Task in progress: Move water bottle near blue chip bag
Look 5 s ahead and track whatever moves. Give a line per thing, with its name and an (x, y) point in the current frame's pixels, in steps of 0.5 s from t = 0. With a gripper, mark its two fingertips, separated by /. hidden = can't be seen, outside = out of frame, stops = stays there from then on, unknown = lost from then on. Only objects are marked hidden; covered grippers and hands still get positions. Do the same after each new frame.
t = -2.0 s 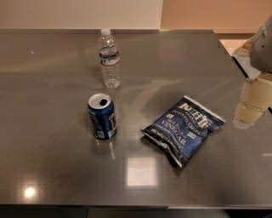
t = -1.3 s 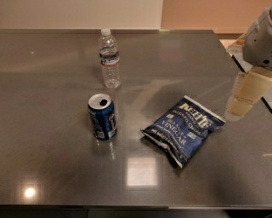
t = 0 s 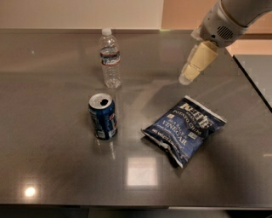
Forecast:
clear plastic water bottle: (110, 60) (110, 60) (110, 60) (110, 60) (110, 60) (110, 60) (110, 60) (110, 60) (110, 60) (114, 58) (118, 57)
robot gripper: (184, 81)/(193, 35) (163, 72)/(176, 32) (148, 69)/(164, 32) (135, 68)/(152, 33) (125, 68)/(143, 34) (117, 68)/(136, 35) (112, 67)/(131, 35) (107, 65)/(127, 34) (102, 63)/(123, 32) (107, 59)/(123, 35) (112, 55)/(124, 38)

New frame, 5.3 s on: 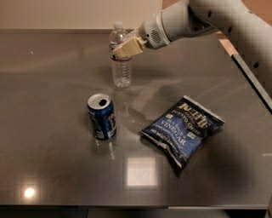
clear plastic water bottle: (121, 56) (138, 59) (152, 65) (162, 74) (164, 80) stops
robot gripper: (116, 53)/(124, 40) (134, 56)/(143, 43) (149, 63)/(159, 49) (159, 72)/(169, 56) (160, 80)/(170, 63) (160, 79)/(171, 64) (159, 79)/(170, 64) (157, 79)/(168, 64) (156, 78)/(167, 64) (157, 79)/(168, 64) (158, 86)/(175, 59)

